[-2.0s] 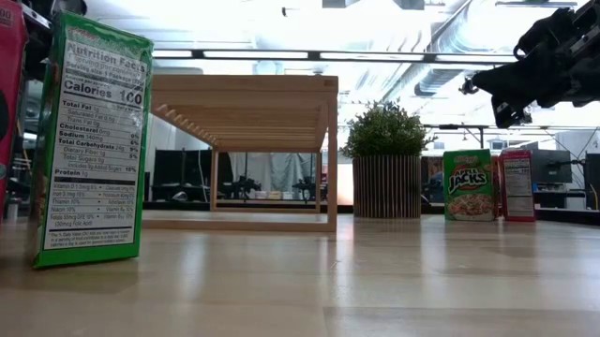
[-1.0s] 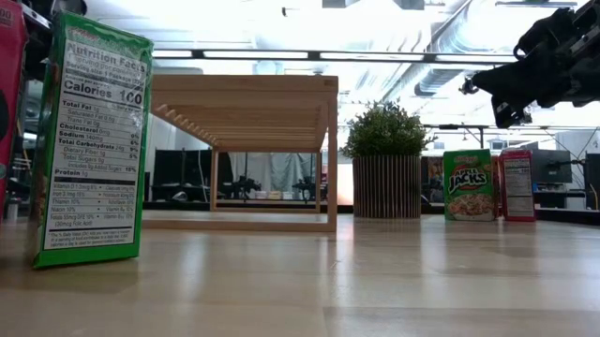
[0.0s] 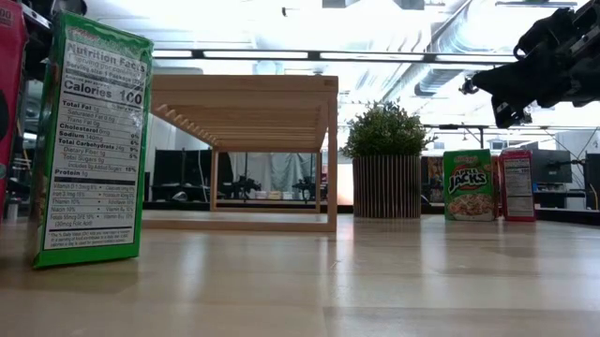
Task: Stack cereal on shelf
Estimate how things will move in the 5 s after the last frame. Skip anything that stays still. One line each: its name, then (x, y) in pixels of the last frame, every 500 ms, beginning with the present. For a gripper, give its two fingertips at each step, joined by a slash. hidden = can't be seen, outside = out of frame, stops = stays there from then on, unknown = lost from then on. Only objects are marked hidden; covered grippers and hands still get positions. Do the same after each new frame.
robot's left gripper: (146, 42)/(146, 42) (145, 31)/(145, 31) outside outside outside (180, 19)/outside (164, 48)/(60, 2) (151, 58)/(40, 11) (156, 90)/(51, 54) (149, 117)/(45, 89) (134, 111)/(72, 94)

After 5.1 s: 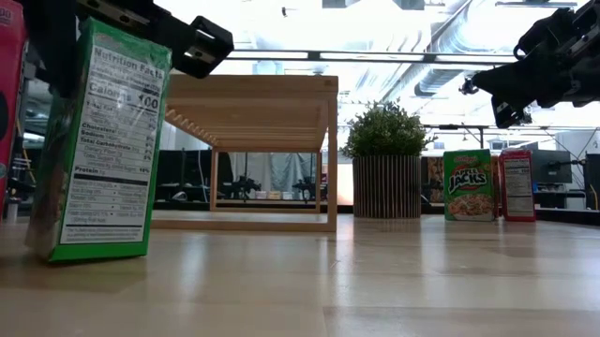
green cereal box with nutrition label: (99, 142) hidden hidden (216, 67) hidden hidden hidden hidden hidden hidden hidden
robot's left gripper: (134, 109)/(76, 93) outside outside (218, 68)/(229, 63) (223, 89)/(236, 86) (217, 91)/(230, 89) (216, 91)/(230, 89) (219, 90)/(232, 88) (217, 89)/(237, 87) (223, 74)/(244, 70) (266, 58)/(275, 52)

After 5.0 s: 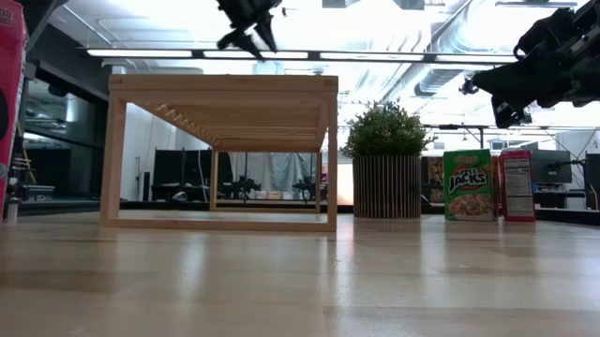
robot's left gripper: (266, 58)/(275, 52) (262, 80)/(262, 80) (255, 83)/(255, 83) (246, 87)/(246, 87) (242, 88)/(242, 88) (258, 80)/(258, 80) (254, 80)/(254, 80) (248, 82)/(248, 82) (243, 84)/(243, 84) (256, 54)/(256, 54) outside

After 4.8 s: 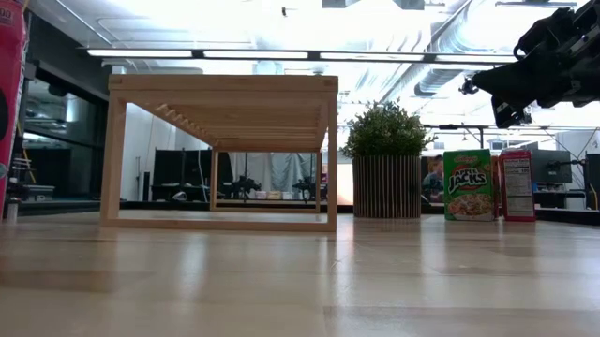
green Apple Jacks cereal box: (469, 185) (469, 185) (469, 185) (469, 185) (469, 185) (469, 185) (479, 175) (511, 138) hidden (289, 56) (302, 76)
robot's right gripper: (474, 81)/(474, 81) (473, 24)/(473, 24) outside/(435, 10) (463, 123)/(478, 125) (459, 154)/(470, 150) (461, 170)/(467, 165) (473, 172)/(476, 169) (492, 68)/(495, 81) outside (294, 49)/(299, 53) (298, 76)/(305, 79)

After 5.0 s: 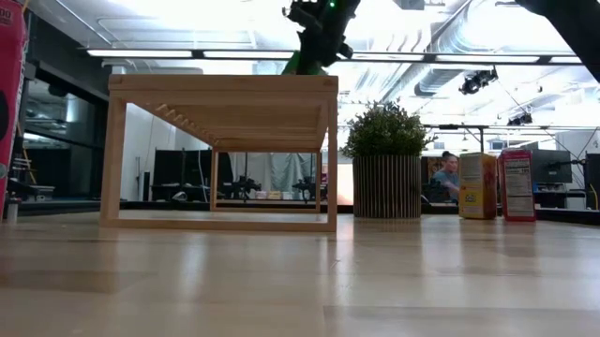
green Apple Jacks cereal box: (302, 76) (305, 77) (291, 78) (285, 78) stops
robot's left gripper: outside (260, 22)/(260, 22) (263, 42)/(263, 42) (243, 11)/(243, 11) outside outside stops
robot's right gripper: (298, 76)/(305, 79) (301, 76)/(309, 82) (290, 69)/(302, 78) (310, 67)/(320, 77) (327, 67)/(334, 80) (309, 25)/(320, 45) (308, 23)/(319, 45) (309, 29)/(326, 53) (301, 38)/(320, 64) (292, 62)/(319, 70) (283, 80)/(311, 90)

